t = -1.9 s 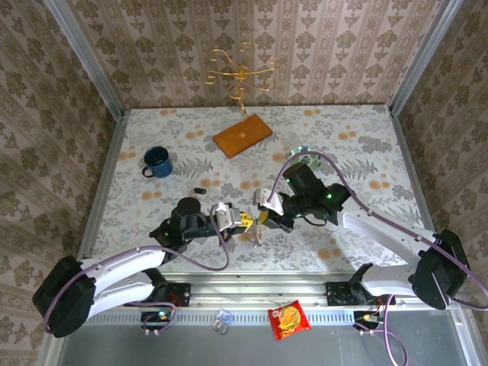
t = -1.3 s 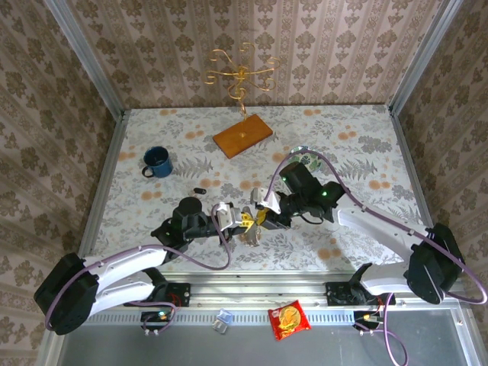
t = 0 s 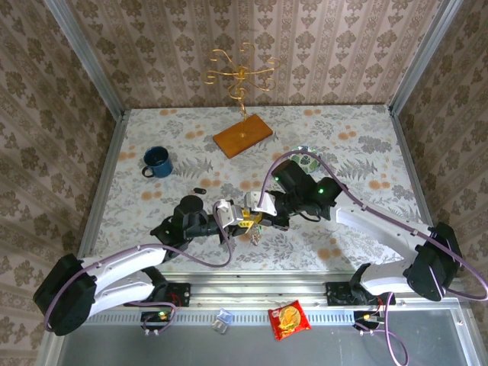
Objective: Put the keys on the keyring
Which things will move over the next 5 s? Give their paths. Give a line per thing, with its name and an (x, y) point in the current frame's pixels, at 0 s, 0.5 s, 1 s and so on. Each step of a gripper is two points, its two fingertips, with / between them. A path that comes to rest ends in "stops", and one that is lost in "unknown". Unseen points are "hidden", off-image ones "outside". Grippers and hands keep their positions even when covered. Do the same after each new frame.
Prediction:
robot's right gripper: (256, 220)/(256, 220) (254, 223)/(254, 217) (256, 221)/(257, 213) (255, 219)/(255, 219) (256, 221)/(256, 221) (258, 222)/(258, 216) (261, 222)/(261, 214) (260, 219)/(260, 218) (261, 223)/(261, 219) (261, 229)/(262, 220) (257, 230)/(259, 221)

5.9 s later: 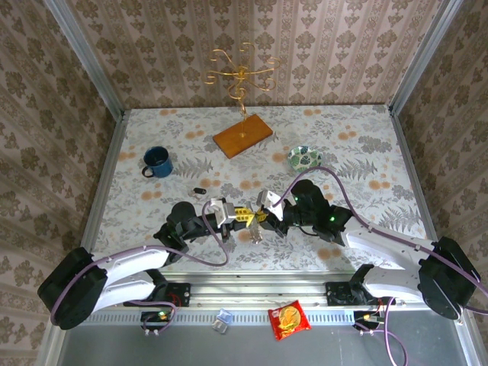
metal keyring plate with small rings: (255, 226) (255, 226) (255, 227) (259, 222) (243, 230) (219, 227) (226, 228) (238, 230) stops
key with green tag: (259, 219) (260, 216) (263, 217) (268, 217) (246, 220) (235, 220) (246, 224) (260, 227) (272, 227) (274, 228) (277, 227)
robot's left gripper: (254, 214)/(254, 215) (253, 217)/(253, 218) (254, 217)/(254, 217) (240, 200)/(249, 219) (180, 182)/(202, 189) (156, 189)/(181, 190) (168, 191)/(192, 194) (170, 192)/(194, 195) (177, 192)/(200, 197) stops
robot's right gripper: (255, 219)/(256, 217) (258, 213)/(258, 212) (261, 214)/(262, 213) (266, 211)/(266, 210) (243, 217)/(243, 216) (214, 220)/(214, 219) (259, 225)/(259, 224) (273, 225)/(273, 222) (268, 219)/(271, 210) (262, 236)/(268, 231) (260, 234)/(264, 231)

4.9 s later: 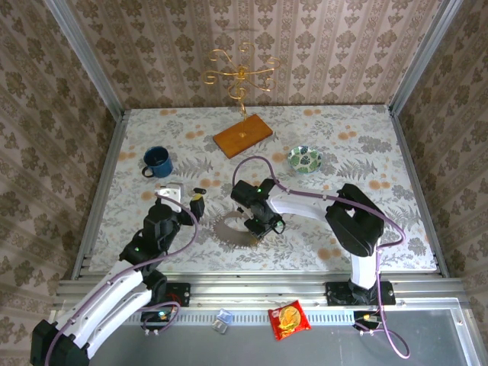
key with green tag: (277, 227) (277, 228) (271, 227) (255, 224) (246, 223) (242, 224) (240, 226) (241, 225) (241, 225) stops
robot's left gripper: (176, 193)/(198, 195) (176, 193)/(198, 195) (177, 193)/(199, 195) (191, 190)/(207, 197) (215, 200)/(222, 209) (229, 215)/(231, 221) (234, 218)/(235, 223) (235, 221)/(235, 221) stops
robot's right gripper: (260, 235)/(265, 231) (264, 235)/(267, 233) (265, 232)/(266, 232) (249, 215)/(250, 214) (240, 215)/(240, 214) (236, 217)/(236, 216) (234, 218)/(234, 217) (233, 220)/(233, 219) (248, 219)/(248, 209) (244, 225)/(243, 217) (241, 223)/(240, 219)

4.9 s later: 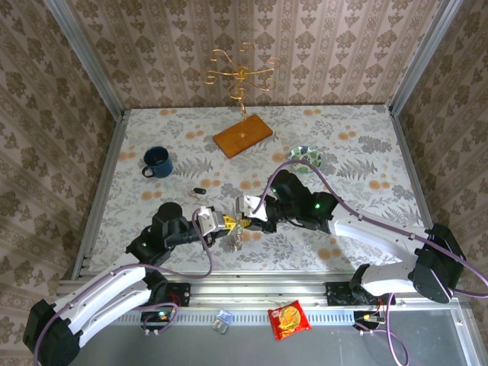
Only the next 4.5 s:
metal keyring plate with small rings: (236, 231) (238, 231) (239, 232) (237, 232) (238, 231) (236, 230) (209, 222) (176, 213) (158, 207) (161, 207)
robot's left gripper: (235, 222)/(235, 223) (235, 222)/(235, 223) (235, 220)/(235, 222) (235, 220)/(235, 222) (235, 220)/(235, 221) (233, 218)/(233, 219) (201, 203)/(202, 203) (159, 198)/(160, 198) stops
robot's right gripper: (241, 223)/(241, 219) (239, 222)/(239, 221) (239, 221)/(239, 221) (238, 221)/(238, 221) (238, 224)/(238, 218) (239, 219)/(239, 210) (237, 187)/(242, 180) (206, 186)/(212, 181) (189, 191)/(195, 185) (196, 194)/(200, 190)

